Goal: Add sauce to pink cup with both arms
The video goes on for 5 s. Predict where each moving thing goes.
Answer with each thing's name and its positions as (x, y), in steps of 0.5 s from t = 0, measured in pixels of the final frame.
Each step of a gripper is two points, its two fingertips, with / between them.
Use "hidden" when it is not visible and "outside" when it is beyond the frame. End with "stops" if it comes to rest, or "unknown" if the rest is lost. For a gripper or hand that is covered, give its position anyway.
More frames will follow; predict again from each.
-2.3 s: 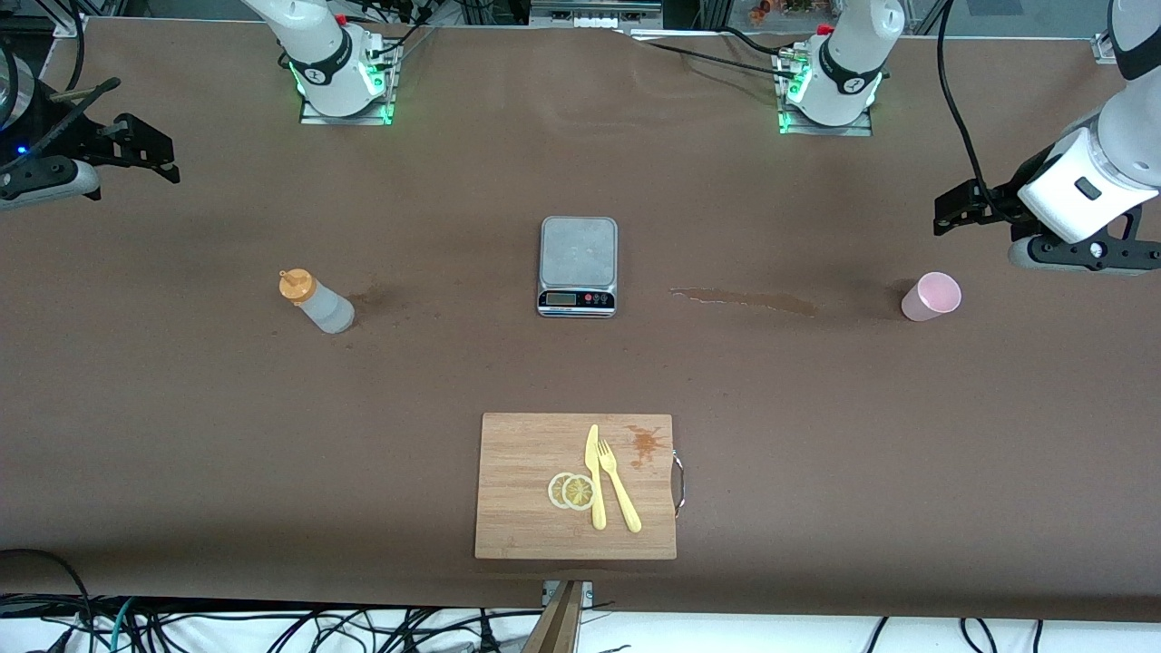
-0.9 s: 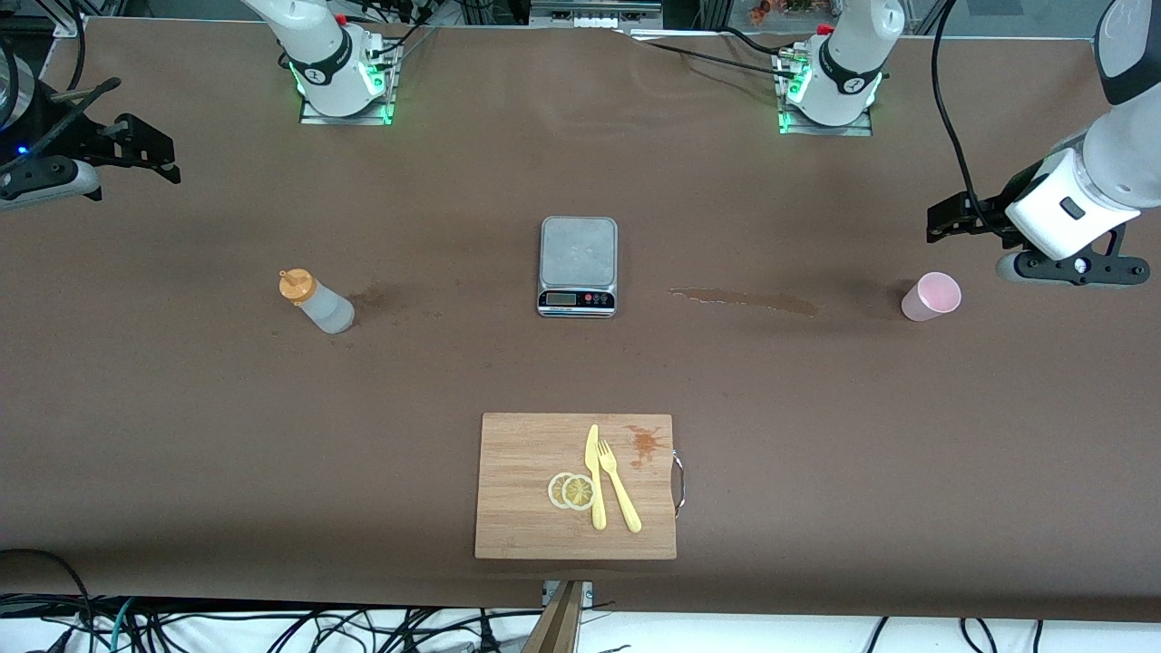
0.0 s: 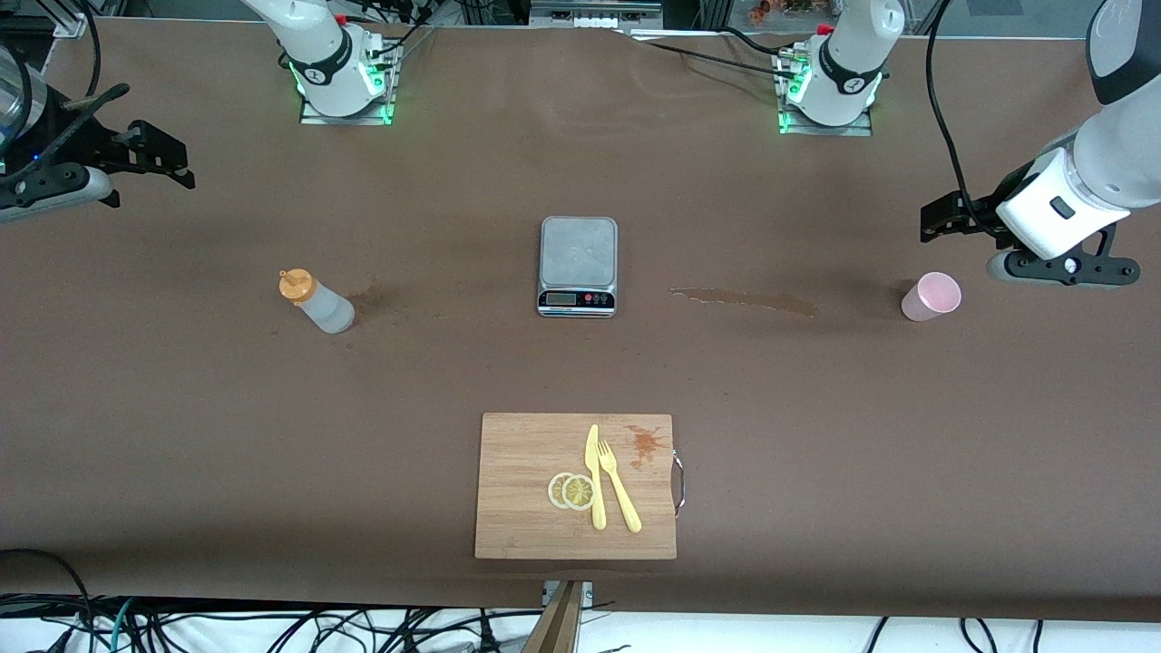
pink cup: (931, 296) (931, 296) (931, 296) (931, 296) (931, 296) (931, 296) (931, 296) (932, 293) (938, 286) (863, 270) hidden
robot's left gripper: (925, 234)/(995, 240) (926, 237)/(995, 242) (963, 246)/(1029, 245) (960, 268)/(1020, 268) (935, 271)/(990, 276) (956, 284)/(1007, 287) (937, 287)/(976, 286) (944, 288)/(947, 288) (958, 285)/(962, 285) (887, 271)/(891, 271) (704, 241)/(708, 242)

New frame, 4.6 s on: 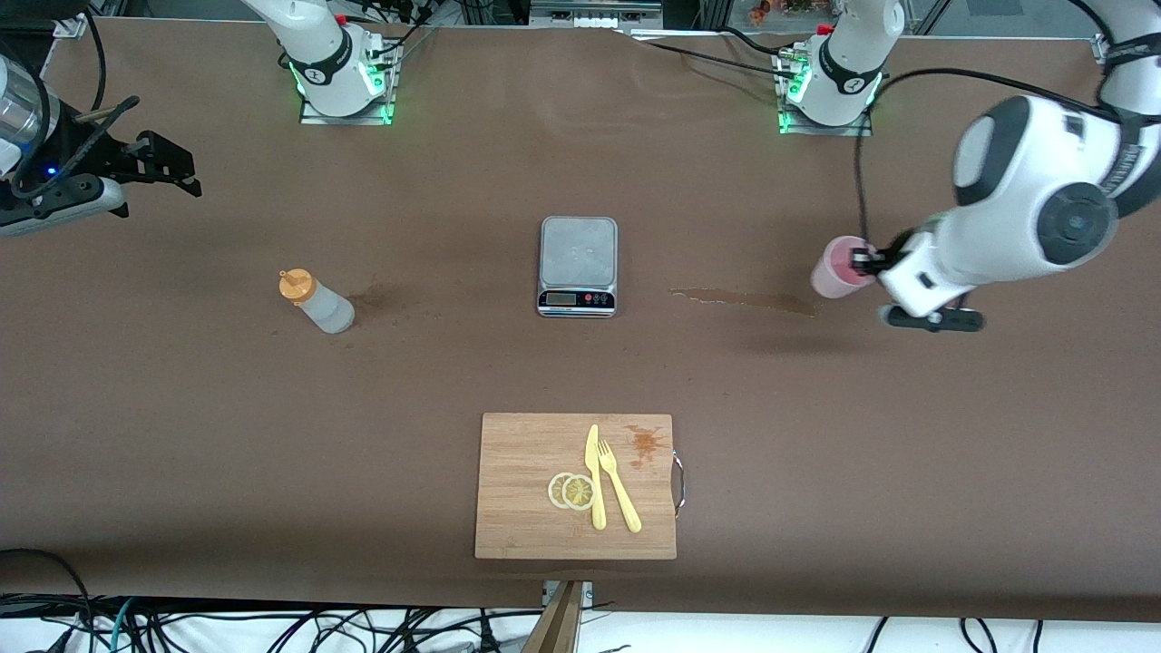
pink cup: (842, 267) hidden hidden hidden hidden (575, 247) stops
robot's left gripper: (857, 267)/(861, 268) (673, 238)/(677, 239) (585, 247)/(588, 247) (587, 242)/(590, 242) (581, 244)/(605, 243) (627, 238)/(683, 230) (772, 236)/(836, 233) (882, 237)/(947, 252) (910, 216)/(979, 238) (937, 210)/(1007, 229) (937, 205)/(1006, 222)
robot's right gripper: (128, 210)/(195, 191) (127, 210)/(194, 192) (126, 211)/(192, 191) (123, 211)/(190, 191) (121, 211)/(188, 192) (121, 212)/(187, 192) (133, 221)/(195, 191) (158, 247)/(205, 205) (202, 272)/(229, 223) (244, 288)/(255, 237) (286, 309)/(292, 260)

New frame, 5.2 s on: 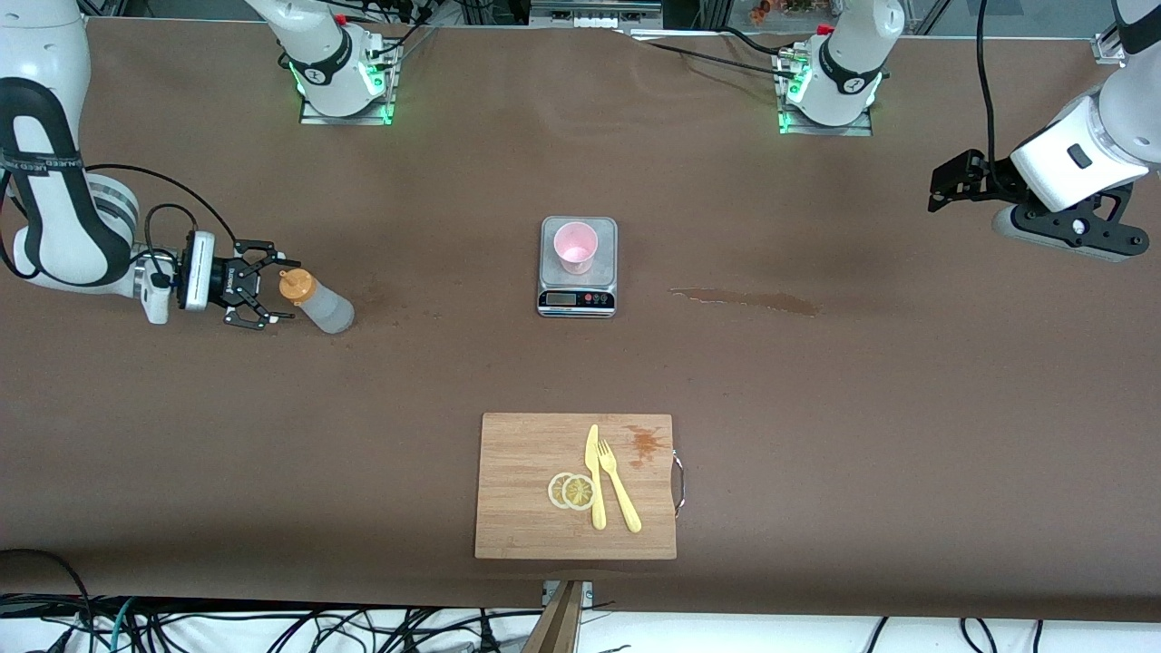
sauce bottle with orange cap: (317, 301) (317, 303) (317, 305) (319, 306) (327, 302) (336, 298) (378, 287) (427, 273) (452, 263) (468, 249) (480, 239)
robot's left gripper: (934, 205)/(1004, 222) (927, 203)/(997, 220) (921, 202)/(991, 219) (920, 201)/(989, 219) (922, 198)/(991, 215) (951, 200)/(1021, 214) (978, 206)/(1051, 217) stops
robot's right gripper: (293, 313)/(298, 266) (302, 330)/(306, 283) (327, 333)/(328, 287) (337, 325)/(338, 297) (334, 336)/(335, 315) (343, 323)/(344, 301) (375, 311)/(378, 288) (413, 293)/(416, 271) (439, 278)/(442, 256) (448, 263)/(451, 242) (456, 249)/(458, 228)

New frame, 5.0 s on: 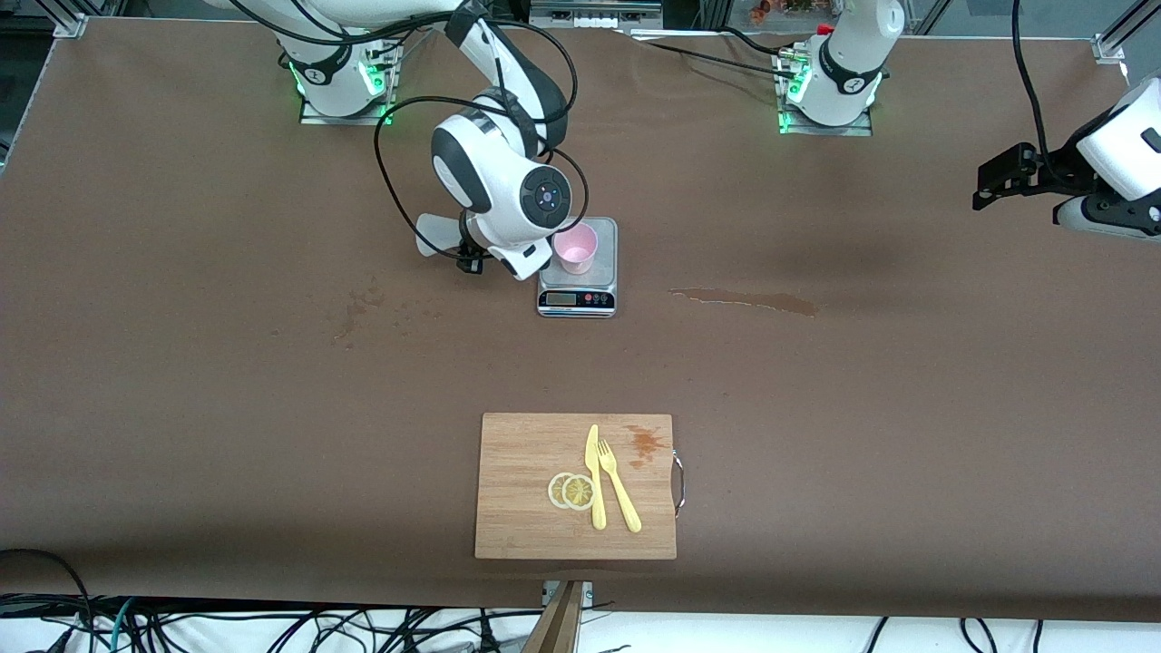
sauce bottle with orange cap: (479, 239) (488, 231) (495, 232) (500, 233) (498, 235) (491, 237) (483, 239) hidden (362, 272) (312, 277) (305, 281)
robot's left gripper: (978, 203)/(1051, 215) (984, 220)/(1054, 230) (971, 223)/(1041, 234) (955, 232)/(1026, 246) (946, 225)/(1018, 241) stops
robot's right gripper: (457, 249)/(458, 228) (463, 239)/(464, 218) (469, 241)/(470, 220) (471, 245)/(473, 226) (475, 245)/(476, 226) (472, 247)/(474, 228) (467, 252)/(471, 231) (432, 262)/(438, 239) (359, 280)/(363, 256) (328, 292)/(328, 269) (323, 291)/(321, 270)

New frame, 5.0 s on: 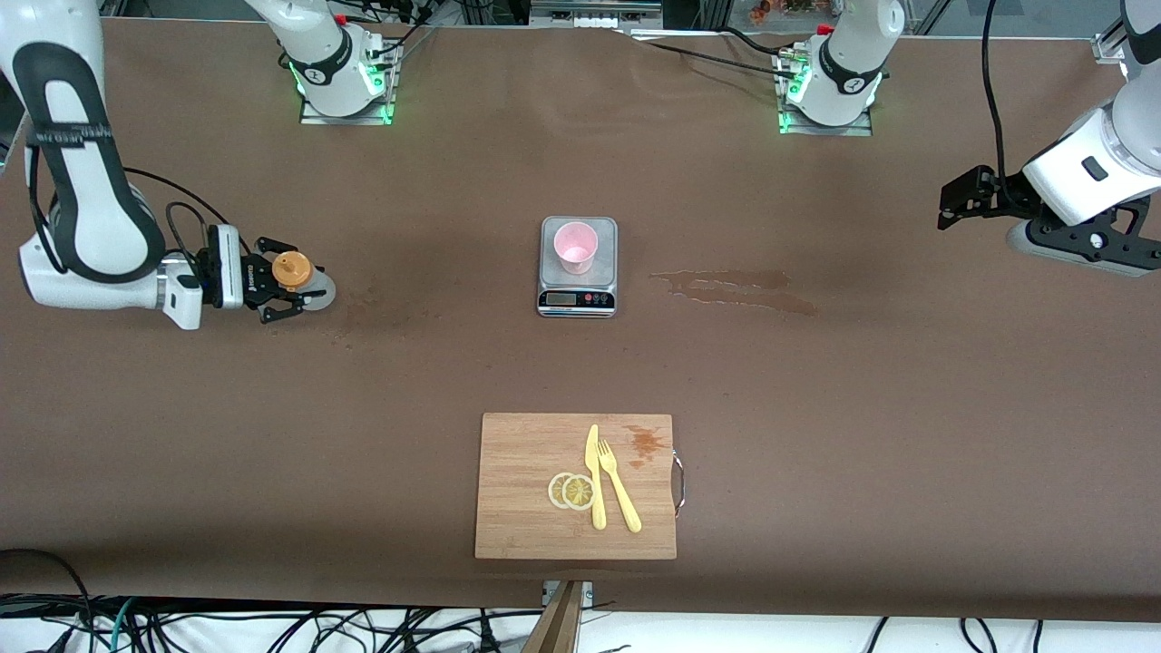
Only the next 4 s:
robot's right gripper: (324, 292)/(322, 270) (335, 299)/(333, 274) (327, 316)/(323, 272) (281, 310)/(275, 263) (204, 284)/(207, 227) (184, 253)/(211, 195) (177, 210)/(234, 172) (168, 196)/(238, 179) (149, 200)/(219, 185)

